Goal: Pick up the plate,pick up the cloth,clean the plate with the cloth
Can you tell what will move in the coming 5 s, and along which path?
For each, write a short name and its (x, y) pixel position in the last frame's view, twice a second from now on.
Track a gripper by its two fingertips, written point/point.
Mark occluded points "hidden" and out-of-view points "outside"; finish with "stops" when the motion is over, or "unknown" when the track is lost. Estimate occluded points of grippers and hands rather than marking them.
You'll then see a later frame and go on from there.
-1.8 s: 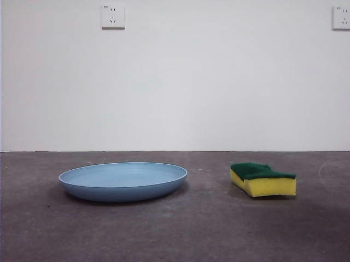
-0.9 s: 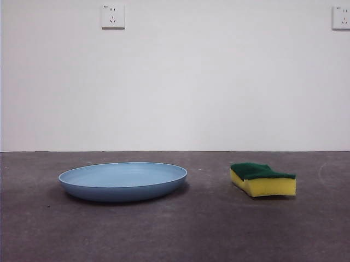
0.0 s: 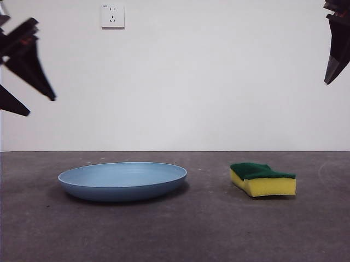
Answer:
blue plate: (122, 182) (123, 182) (125, 182) (119, 129) (108, 78) (95, 66) (109, 96) (151, 127) (178, 124) (179, 126) (185, 124)
yellow and green sponge: (262, 180) (262, 180) (262, 180) (262, 180) (263, 180) (263, 182) (243, 146) (192, 100) (190, 119) (208, 120) (204, 131)
left gripper: (28, 114)/(54, 99) (57, 160)/(88, 148) (72, 181)/(83, 177) (71, 125)/(77, 123) (60, 68)/(66, 67) (47, 53)/(54, 52) (62, 79)/(68, 78) (100, 107)/(106, 106) (122, 102)/(129, 101) (122, 105)/(129, 104) (130, 101)/(136, 100)
right gripper: (326, 83)/(349, 90) (323, 83)/(349, 90) (324, 83)/(349, 90) (285, 106)/(314, 112) (252, 146)/(282, 149) (253, 176)/(272, 176) (242, 138)/(249, 139) (192, 90)/(199, 91) (187, 109)/(194, 110) (204, 117)/(209, 117) (200, 124)/(207, 124)

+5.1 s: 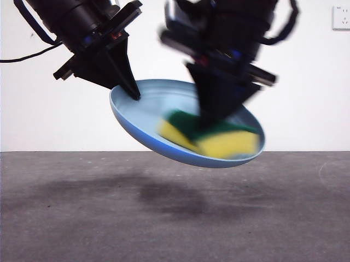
blue plate: (187, 123) (189, 110) (141, 144) (124, 177) (120, 183) stops
yellow and green sponge: (208, 135) (216, 101) (197, 57) (260, 9) (249, 80) (255, 165) (259, 180) stops
left gripper: (132, 100)/(138, 99) (130, 99)/(136, 97) (95, 118)/(104, 117) (77, 153)/(99, 155) (86, 103)/(111, 98) (74, 71)/(99, 61) (71, 67)/(96, 57) outside outside outside outside
right gripper: (203, 128)/(210, 127) (213, 103)/(219, 102) (183, 60)/(190, 61) outside (243, 91)/(249, 91) (247, 156)/(265, 153) (246, 132)/(275, 134) outside (320, 21)/(324, 24) (323, 40)/(327, 44) (324, 46)/(328, 50)

